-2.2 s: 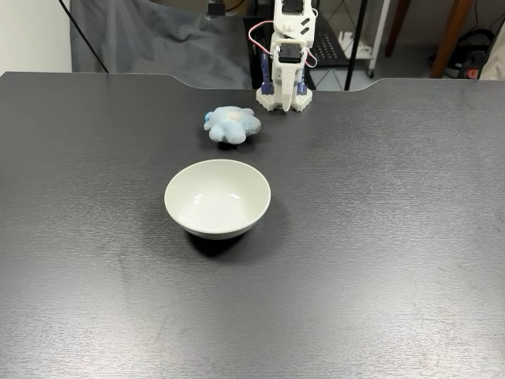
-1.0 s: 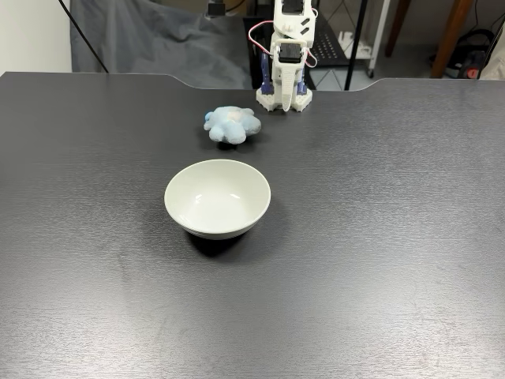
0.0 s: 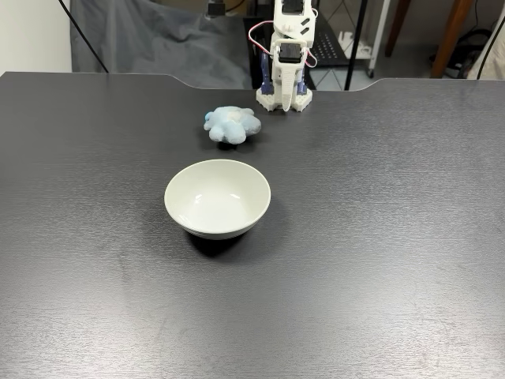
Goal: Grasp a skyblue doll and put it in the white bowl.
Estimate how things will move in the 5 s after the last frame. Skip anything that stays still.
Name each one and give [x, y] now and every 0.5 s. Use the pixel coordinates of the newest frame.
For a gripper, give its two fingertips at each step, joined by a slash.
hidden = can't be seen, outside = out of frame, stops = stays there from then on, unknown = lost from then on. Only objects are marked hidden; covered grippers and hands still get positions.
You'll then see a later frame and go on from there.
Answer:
gripper: [285, 112]/[285, 112] [285, 112]/[285, 112] [294, 101]/[294, 101] outside outside outside outside [178, 7]/[178, 7] [209, 77]/[209, 77] [215, 81]/[215, 81] [215, 80]/[215, 101]

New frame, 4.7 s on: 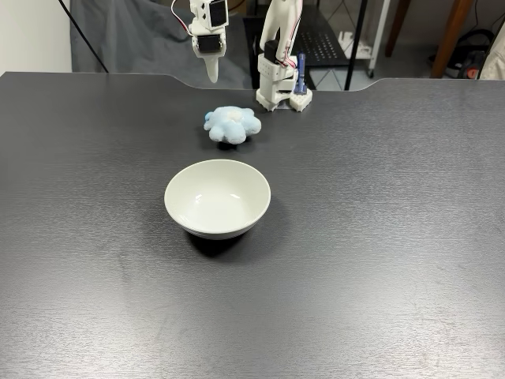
sky blue plush doll: [232, 125] [232, 125] [232, 125] [232, 125] [232, 125] [232, 125] [232, 126] [232, 126] [212, 122] [212, 122] [207, 124]
gripper: [215, 81]/[215, 83] [214, 78]/[214, 104] [222, 95]/[225, 128] [233, 103]/[246, 136] [236, 107]/[251, 141] [232, 104]/[242, 139] [236, 108]/[247, 143] [236, 108]/[248, 144] [236, 111]/[236, 113] [236, 111]/[236, 111] [227, 110]/[231, 136]

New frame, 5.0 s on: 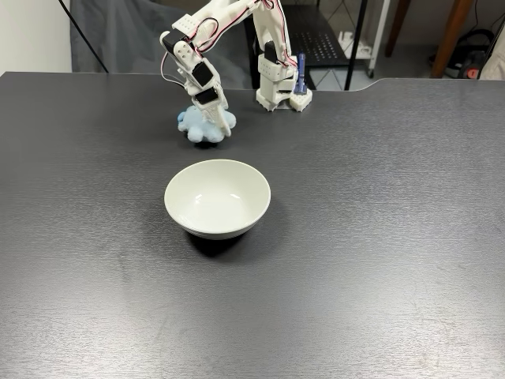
sky blue plush doll: [207, 124] [192, 131] [184, 133] [176, 131] [165, 128] [157, 121] [155, 108] [185, 100] [223, 115] [219, 140] [222, 187]
gripper: [227, 110]/[231, 136] [211, 115]/[214, 144] [203, 130]/[204, 157] [183, 131]/[178, 156] [182, 134]/[178, 149] [178, 133]/[176, 140] [171, 120]/[167, 126] [206, 121]/[207, 125] [238, 135]/[240, 138] [235, 162]/[236, 167] [235, 160]/[242, 178]

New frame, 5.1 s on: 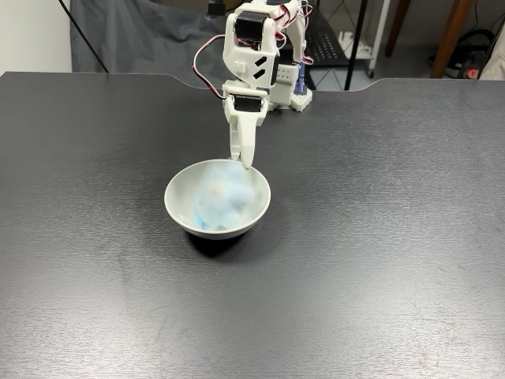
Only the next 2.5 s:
gripper: [235, 157]/[244, 179] [229, 125]/[236, 129] [293, 7]/[296, 0] [292, 43]/[293, 42] [289, 102]/[289, 102] [287, 115]/[287, 115]

